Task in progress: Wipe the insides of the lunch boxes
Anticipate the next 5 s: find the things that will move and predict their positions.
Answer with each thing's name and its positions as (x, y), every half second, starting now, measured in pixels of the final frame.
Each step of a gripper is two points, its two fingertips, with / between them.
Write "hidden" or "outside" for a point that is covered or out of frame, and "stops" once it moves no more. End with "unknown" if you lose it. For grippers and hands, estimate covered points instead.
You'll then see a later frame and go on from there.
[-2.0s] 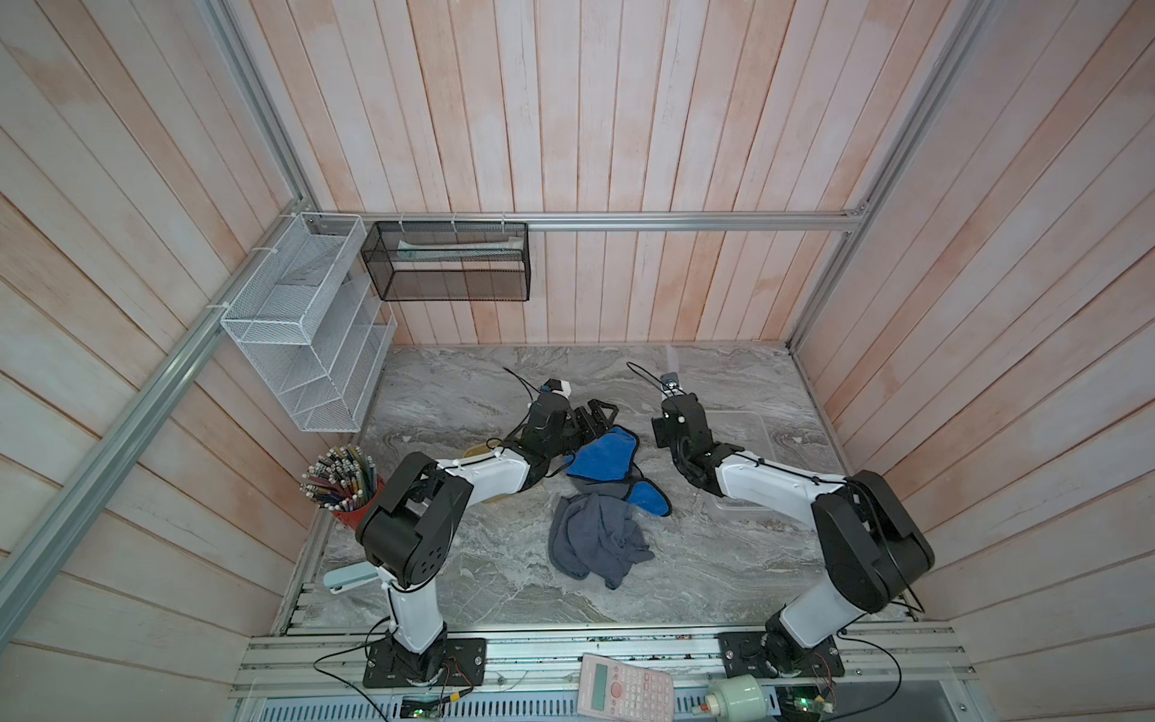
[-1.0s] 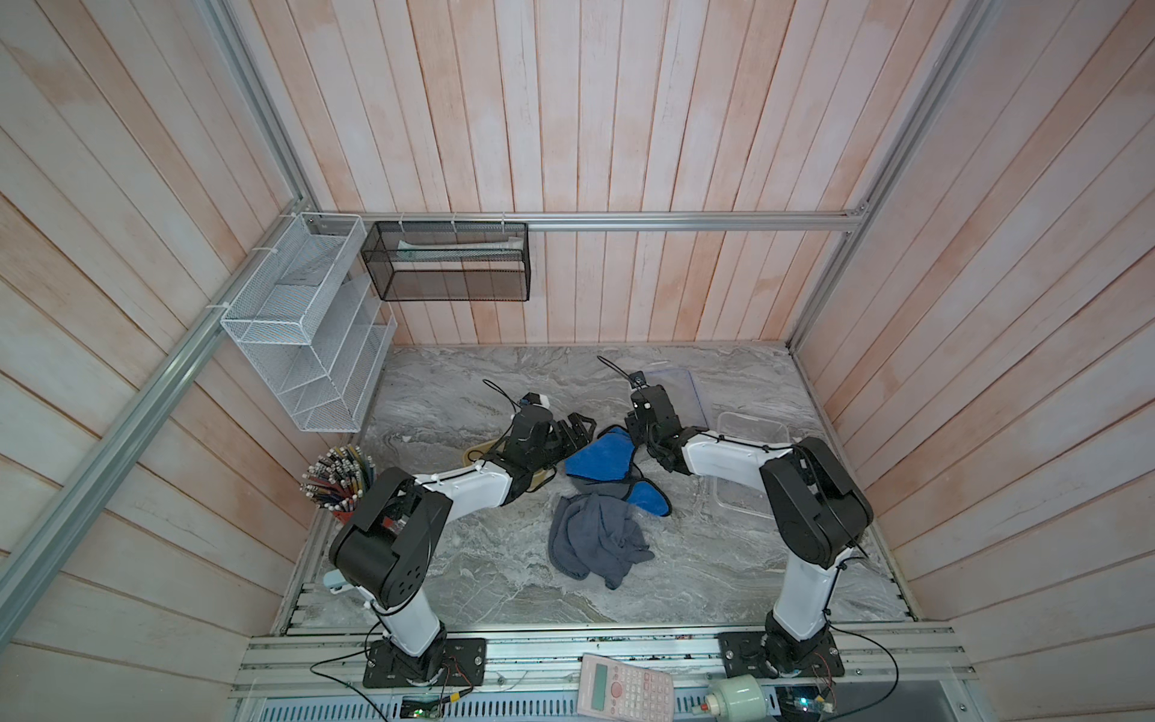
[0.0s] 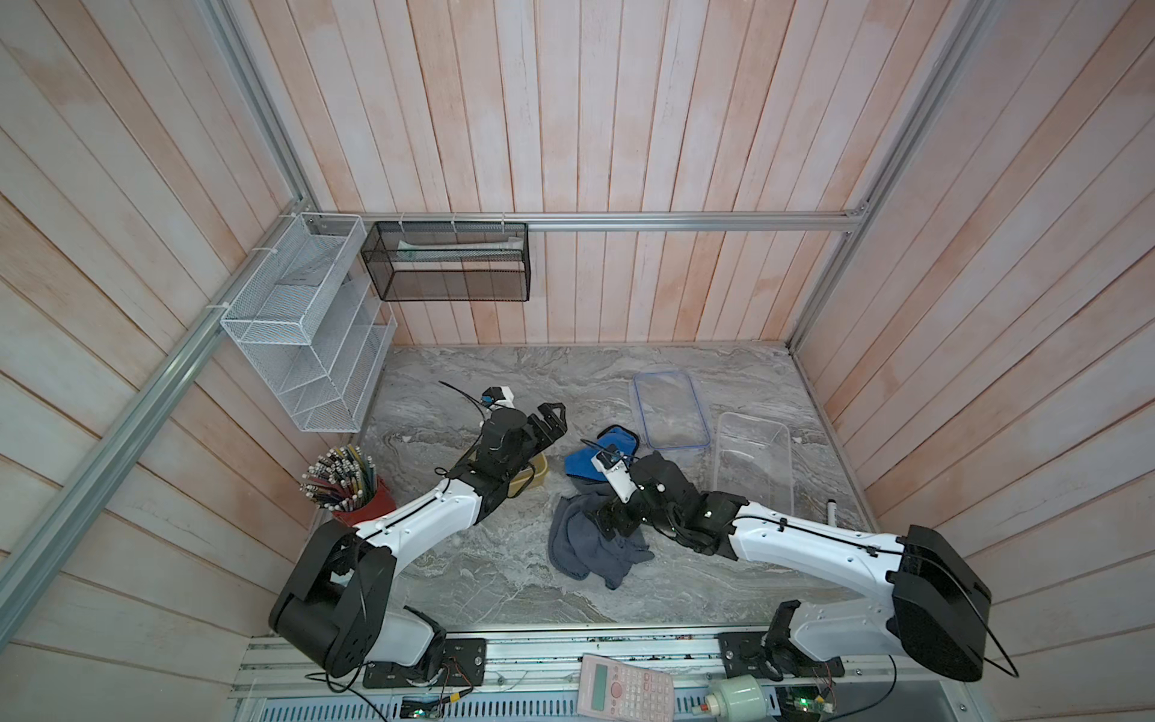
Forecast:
clear plastic lunch box: (753, 464) (753, 464) (753, 464) (753, 464) (753, 464) (752, 464) (750, 465) (749, 466) (720, 482) (697, 480) (693, 487)
dark gray cloth: (597, 538) (596, 538) (594, 534) (667, 505) (740, 476) (765, 467) (759, 473) (753, 478) (711, 493) (688, 489) (688, 500)
robot's left gripper: (533, 428)/(563, 406) (501, 428)/(531, 403) (489, 435)/(520, 409) (517, 426)/(553, 406) (643, 405)/(683, 405) (690, 442)/(724, 449) (701, 460)/(732, 469) (705, 465)/(719, 470) (689, 459)/(697, 462) (676, 458)/(678, 459) (670, 455)/(675, 456)
robot's right gripper: (585, 509)/(615, 480) (584, 551)/(611, 520) (589, 534)/(595, 528) (659, 456)/(665, 453) (776, 445)/(782, 447) (775, 468)/(780, 471) (769, 474)/(774, 477) (755, 483)/(760, 486) (706, 496)/(710, 498) (677, 494)/(681, 497) (678, 509)/(682, 511)

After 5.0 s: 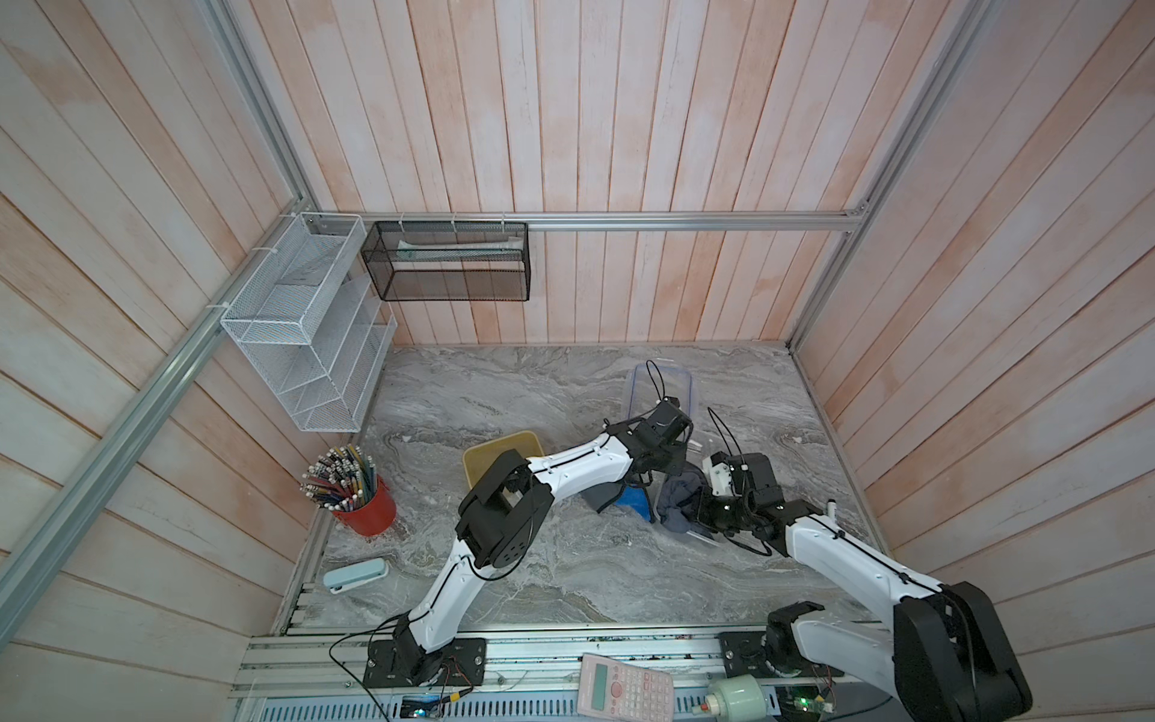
clear plastic lunch box: (693, 487) (693, 489) (687, 488) (680, 486) (682, 483) (682, 476) (688, 480) (712, 507) (709, 504) (700, 498) (685, 492)
dark gray cloth: (688, 500) (691, 498) (686, 499) (680, 500) (684, 496) (688, 489) (698, 488) (723, 492) (718, 488) (702, 487) (681, 492)
robot's right gripper: (678, 509)/(682, 511) (686, 513)/(691, 515) (699, 502)/(705, 503) (667, 512)/(672, 512) (675, 517)/(681, 517) (686, 511)/(691, 510) (700, 498)/(706, 498) (724, 482)/(730, 483) (718, 478)/(723, 479) (685, 461)/(690, 463) (662, 478)/(667, 480)

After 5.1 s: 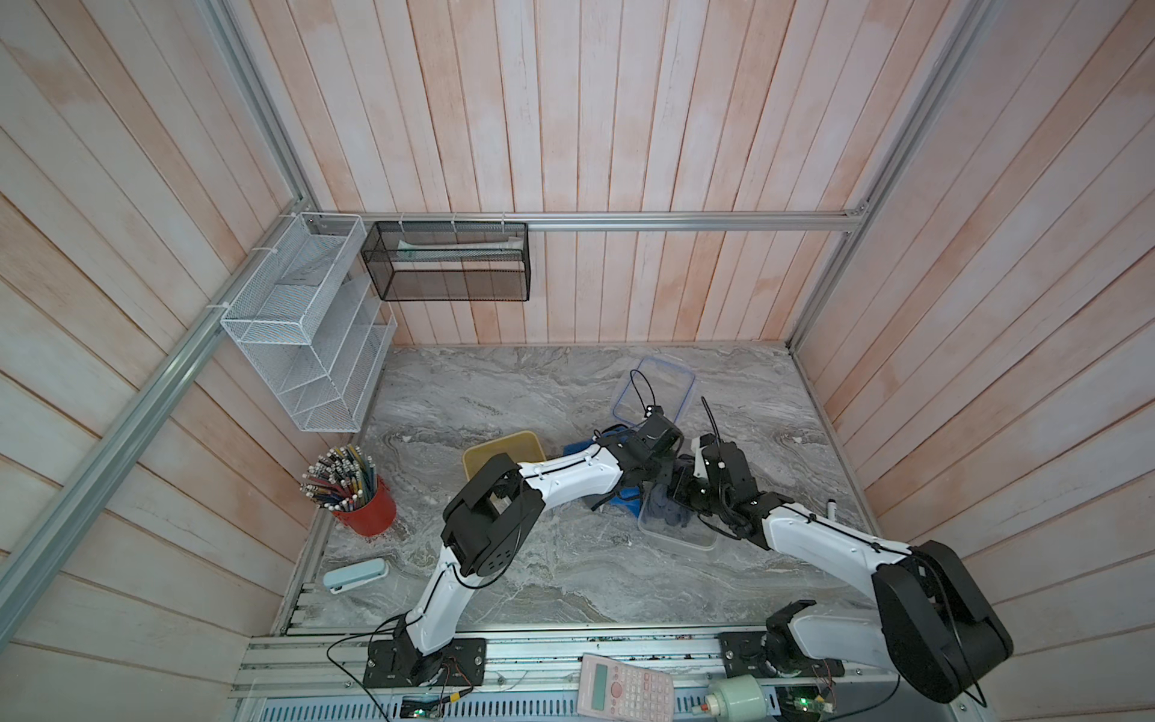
clear plastic lunch box: (682, 491) (675, 489) (697, 493) (700, 496) (688, 496) (693, 493) (702, 501) (703, 499) (706, 500) (698, 499) (684, 492)
dark gray cloth: (677, 493) (675, 502) (691, 495) (693, 493) (682, 511) (706, 498) (706, 484) (702, 480) (715, 480) (708, 486) (698, 493)
robot's right gripper: (660, 481)/(664, 484) (642, 502)/(647, 504) (684, 486)/(689, 488) (689, 483)/(694, 485) (675, 508)/(681, 509) (705, 497)/(711, 498) (707, 474)/(713, 476) (684, 465)/(690, 466) (717, 469)/(722, 471) (709, 478)/(715, 480) (693, 492)/(699, 493)

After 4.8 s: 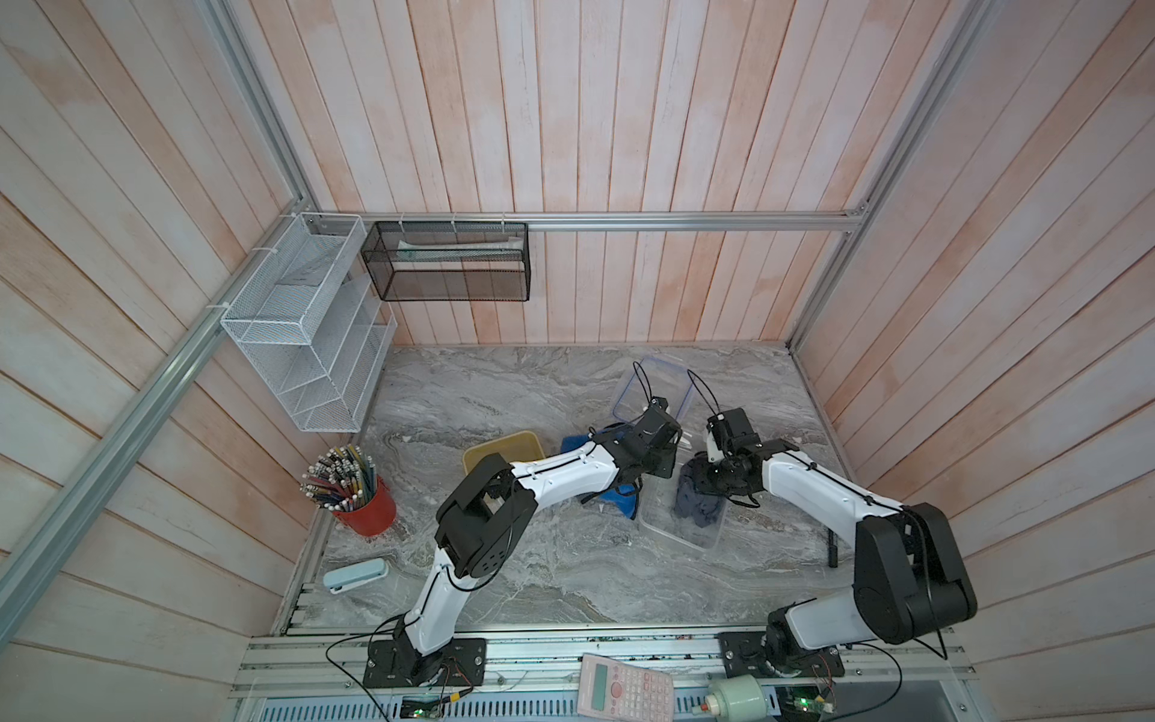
dark gray cloth: (700, 489) (695, 498) (702, 478) (713, 475) (700, 489) (683, 495) (695, 484) (697, 466) (685, 484) (681, 496) (702, 495)
robot's right gripper: (699, 484)/(705, 484) (688, 503)/(693, 503) (706, 473)/(712, 474) (719, 466)/(725, 467) (706, 481)/(712, 481) (671, 505)/(677, 505) (704, 480)/(709, 481) (689, 455)/(694, 457) (665, 478)/(670, 480) (660, 501)/(665, 503) (708, 496)/(713, 498)

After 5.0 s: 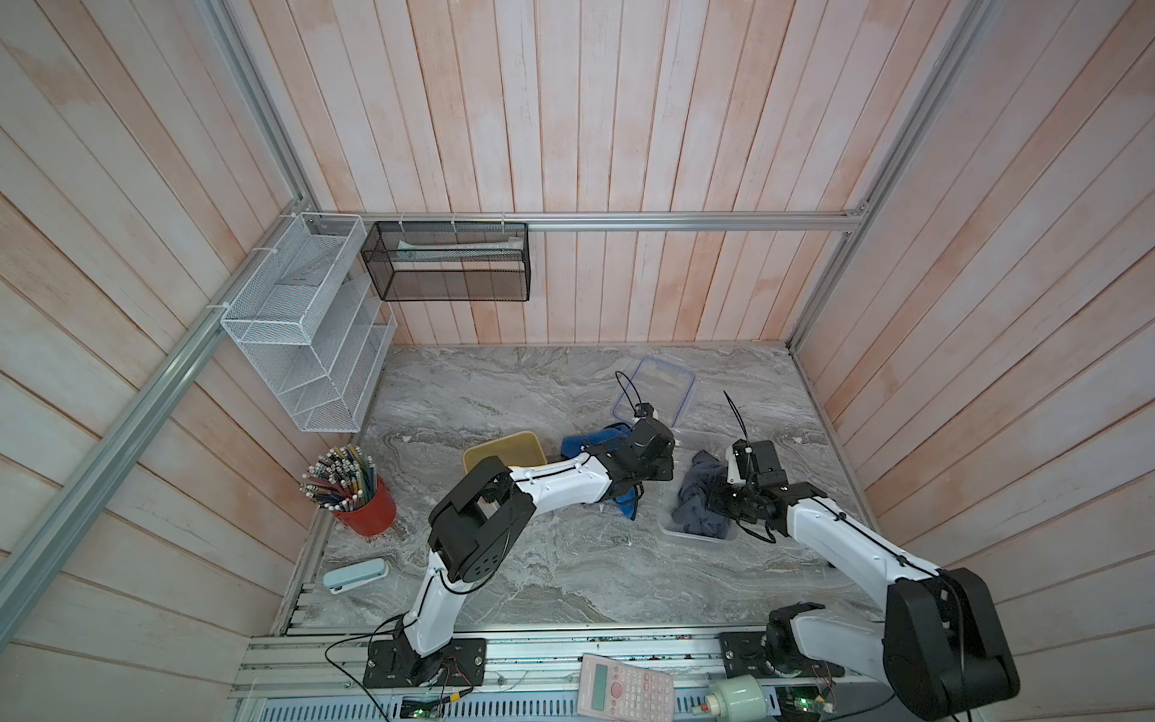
dark gray cloth: (702, 495) (711, 477) (699, 477) (688, 497) (702, 503) (707, 495) (729, 457) (776, 429) (796, 445) (791, 462) (785, 465)
robot's right gripper: (708, 496)/(713, 498) (712, 463)/(718, 465) (689, 460)/(693, 461) (675, 489)/(680, 491) (700, 500)/(705, 502) (709, 483)/(715, 484) (731, 436)/(736, 437) (776, 414)/(781, 417) (813, 437)/(817, 441) (793, 451)/(796, 455) (780, 457)/(789, 469)

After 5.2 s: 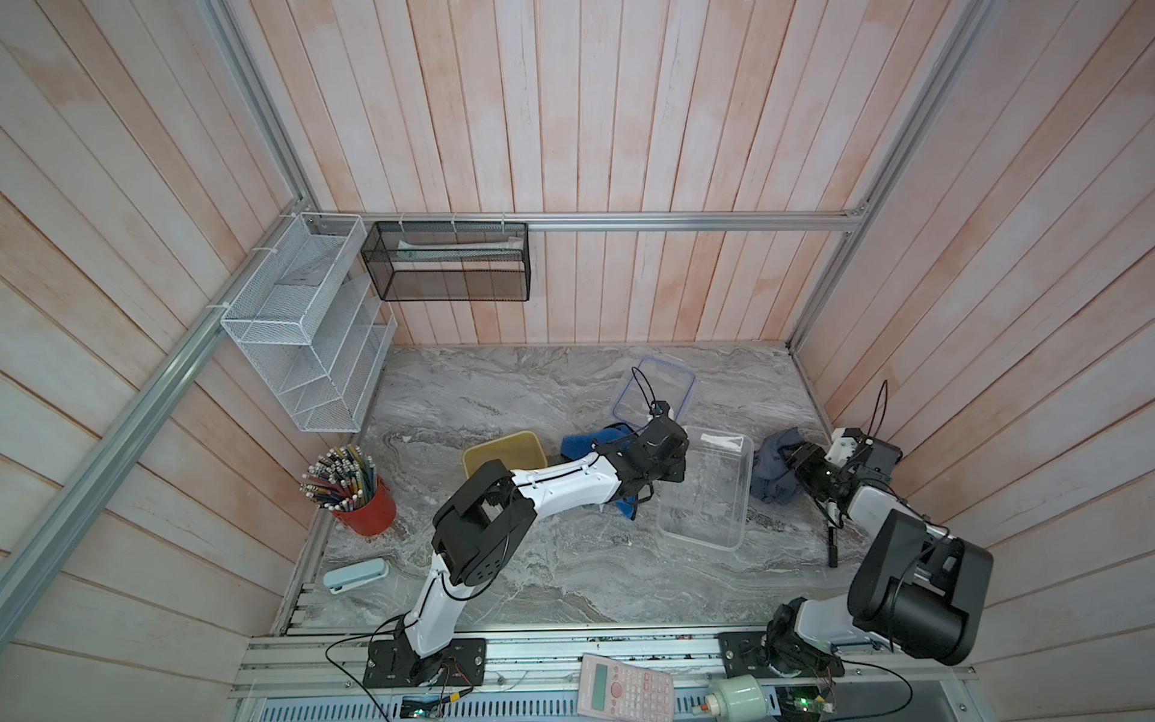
robot's left gripper: (674, 456)/(675, 456) (672, 460)/(673, 460) (672, 460)/(673, 460) (672, 460)/(673, 460) (677, 462)/(678, 462) (678, 461)/(679, 461) (678, 461)/(679, 461) (672, 458)/(673, 458) (674, 454)/(677, 454) (668, 455)/(688, 455) (657, 441)/(702, 448)
robot's right gripper: (781, 449)/(795, 467) (792, 422)/(818, 449) (791, 422)/(819, 449) (786, 419)/(815, 446) (793, 402)/(824, 427) (799, 389)/(831, 412) (797, 386)/(829, 408) (795, 390)/(828, 412) (794, 394)/(827, 416) (793, 395)/(827, 417) (771, 394)/(804, 413)

